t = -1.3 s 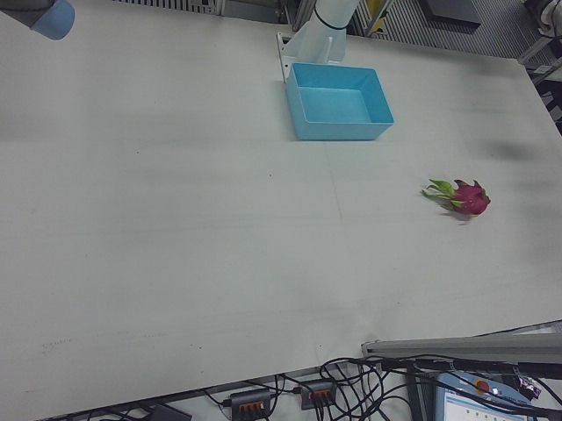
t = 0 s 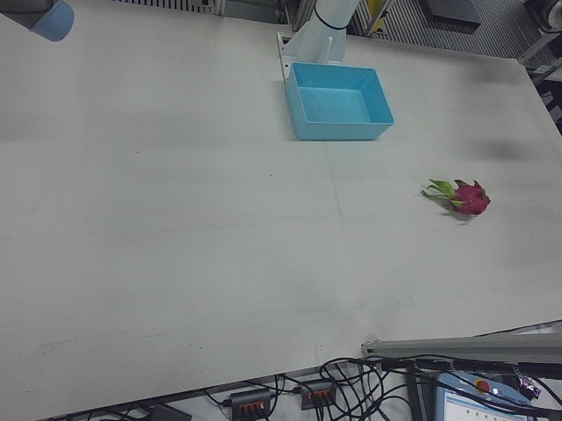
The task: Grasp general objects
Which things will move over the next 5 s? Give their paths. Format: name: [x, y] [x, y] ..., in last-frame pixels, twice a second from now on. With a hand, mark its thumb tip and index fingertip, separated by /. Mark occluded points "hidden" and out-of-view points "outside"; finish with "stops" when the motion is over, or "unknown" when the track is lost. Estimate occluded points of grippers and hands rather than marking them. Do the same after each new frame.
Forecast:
robot hand: outside outside outside outside outside [482, 169]/[480, 202] [477, 175]/[474, 209] [468, 174]/[464, 206] [462, 173]/[456, 204] stops

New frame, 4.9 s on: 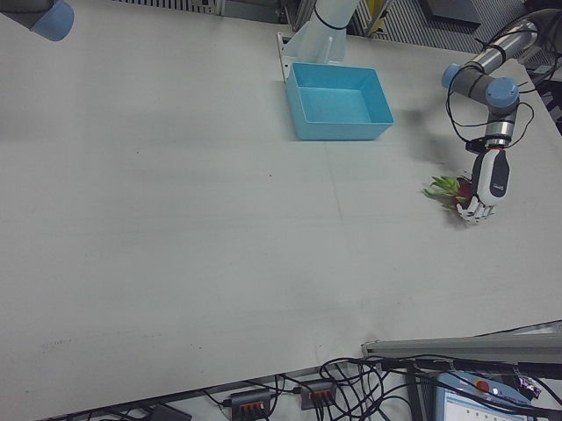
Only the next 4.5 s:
dragon fruit: [462, 193] [459, 189] [451, 173] [441, 151] [430, 128] [403, 91] [370, 50] [353, 35] [342, 65] [330, 98]
robot hand: [463, 174]/[458, 205] [463, 171]/[457, 205] [459, 158]/[448, 191] [451, 138]/[434, 167] [444, 117]/[420, 144] [414, 84]/[387, 104] [377, 46]/[350, 59] [358, 31]/[330, 40] [355, 54]/[336, 74] [354, 79]/[343, 110]

